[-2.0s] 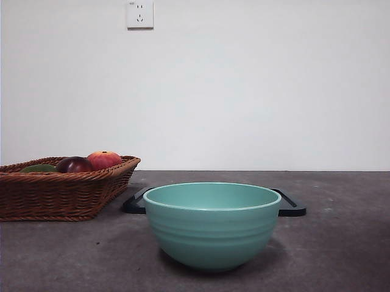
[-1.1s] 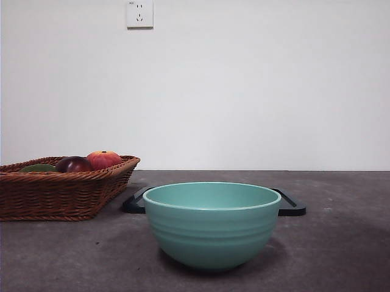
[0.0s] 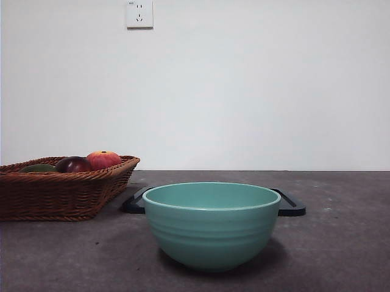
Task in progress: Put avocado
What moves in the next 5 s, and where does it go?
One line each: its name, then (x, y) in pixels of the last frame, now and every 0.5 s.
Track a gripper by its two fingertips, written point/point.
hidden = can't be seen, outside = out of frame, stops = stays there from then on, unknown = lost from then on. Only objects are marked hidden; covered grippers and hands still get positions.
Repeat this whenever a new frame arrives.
green avocado: (39, 179) (39, 179) (39, 179) (39, 179) (39, 179) (39, 179) (39, 179) (39, 179) (39, 179) (39, 179) (34, 169)
left gripper: outside outside outside outside outside outside outside (0, 68)/(37, 57) (6, 158)/(65, 146) (10, 193)/(68, 185) (16, 183)/(57, 179)

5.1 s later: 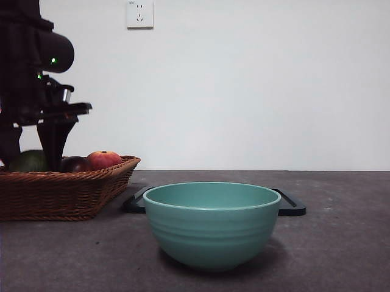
green avocado: (32, 167) (74, 89) (174, 90) (206, 198) (216, 219) (219, 219) (219, 219) (219, 219) (219, 219) (217, 219) (211, 219)
left gripper: (18, 179)/(54, 176) (54, 93)/(100, 98) (154, 104)/(202, 98) (187, 208)/(233, 210) (189, 216)/(256, 216) (156, 86)/(235, 81) outside outside outside outside outside
right gripper: outside outside outside outside outside outside outside outside outside (257, 188)/(322, 206) (244, 219)/(285, 223)

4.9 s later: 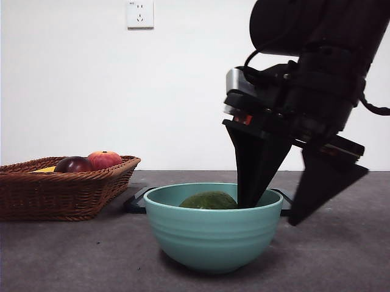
green avocado: (209, 218) (217, 220) (222, 167) (208, 175) (210, 179) stops
teal bowl: (214, 227) (208, 226) (221, 171) (210, 178) (212, 181) stops
right gripper: (243, 219)/(292, 224) (252, 219)/(259, 217) (255, 164)/(260, 165) (239, 173)/(244, 174) (234, 167)/(266, 170) (283, 46)/(341, 42) outside outside outside outside outside

